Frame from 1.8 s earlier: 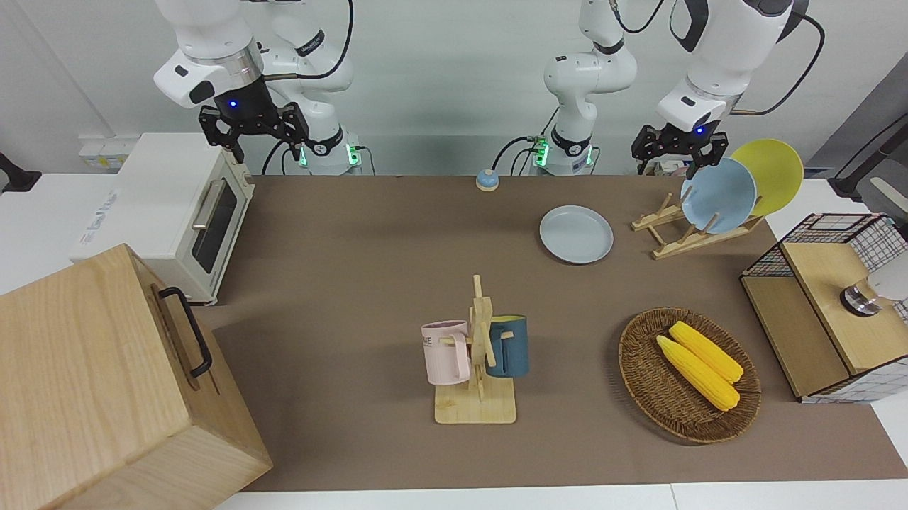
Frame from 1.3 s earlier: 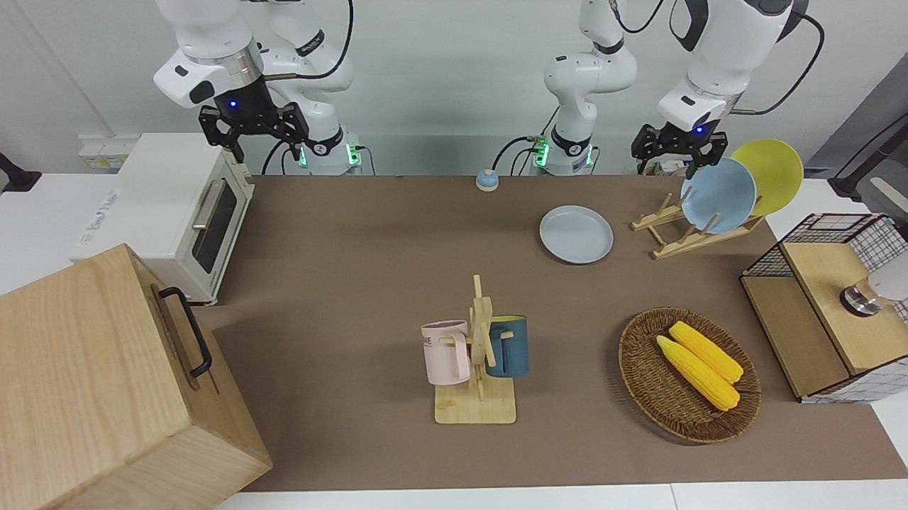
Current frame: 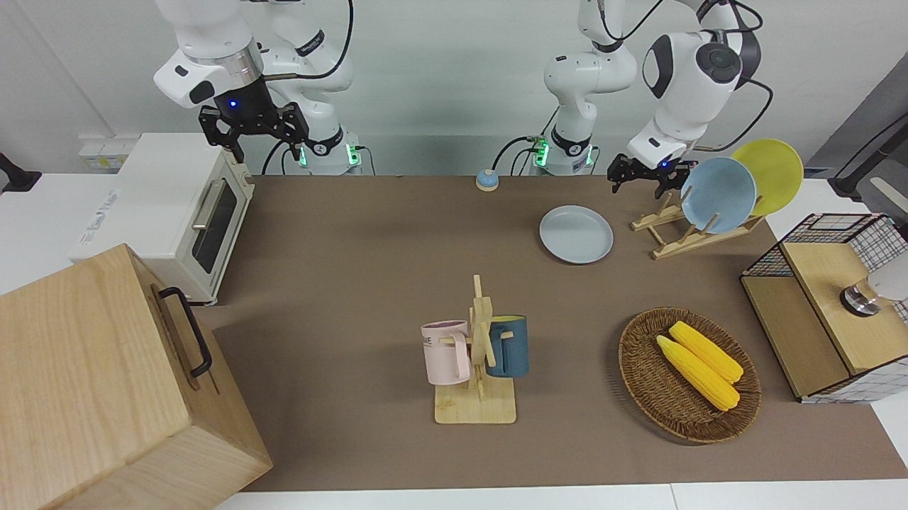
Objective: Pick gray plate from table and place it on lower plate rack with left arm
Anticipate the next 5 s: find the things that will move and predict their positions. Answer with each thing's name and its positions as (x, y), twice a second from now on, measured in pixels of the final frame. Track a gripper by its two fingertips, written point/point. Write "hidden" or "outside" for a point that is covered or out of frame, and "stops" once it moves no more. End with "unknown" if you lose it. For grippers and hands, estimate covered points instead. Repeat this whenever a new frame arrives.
gray plate: (576, 234) (576, 234) (576, 234) (576, 234) (576, 234) (573, 235) (570, 237) (571, 237) (573, 236) (580, 223) (596, 190)
robot's left gripper: (615, 190)/(655, 195) (607, 206)/(644, 210) (601, 217)/(636, 221) (595, 236)/(629, 240) (593, 241)/(626, 245) (600, 245)/(611, 247) (601, 245)/(603, 246) (603, 243)/(604, 243) (611, 235)/(613, 235) (623, 214)/(625, 214) (636, 186)/(638, 186)

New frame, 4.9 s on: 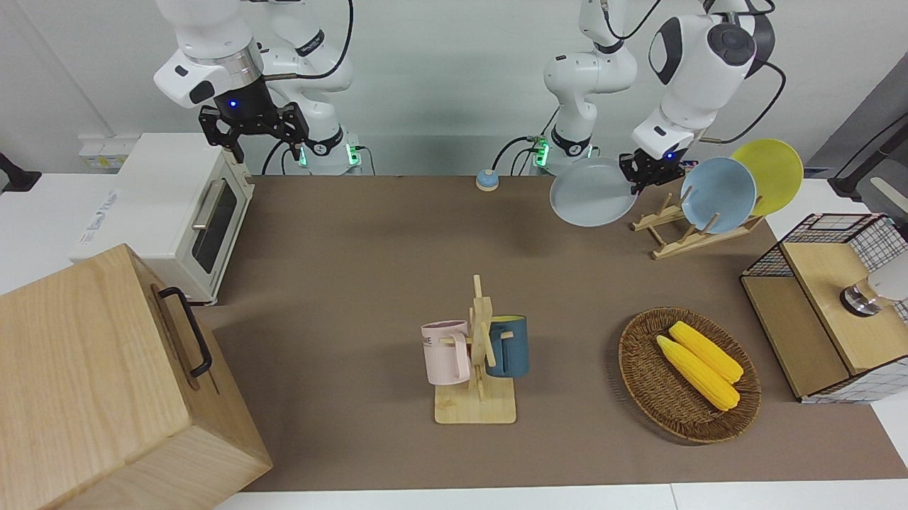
gray plate: (593, 191) (612, 179) (649, 173) (684, 168) (697, 167) (696, 180) (700, 193) (699, 201) (692, 206) stops
robot's left gripper: (635, 189)/(637, 189) (654, 170)/(656, 170) (692, 156)/(694, 156) (729, 140)/(731, 139) (732, 137)/(734, 136) (728, 148)/(730, 146) (726, 160)/(728, 159) (725, 165)/(727, 164) (709, 170)/(710, 169) stops

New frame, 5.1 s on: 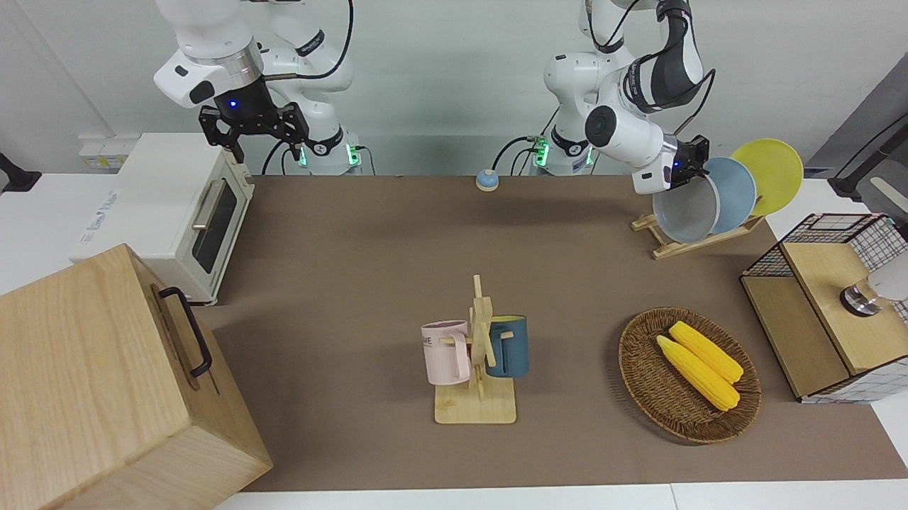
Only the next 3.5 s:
robot's left gripper: (704, 172)/(705, 171) (695, 177)/(696, 175) (691, 184)/(692, 183) (683, 192)/(699, 175) (670, 198)/(701, 170) (647, 194)/(687, 174) (626, 187)/(667, 171) (605, 178)/(648, 171)

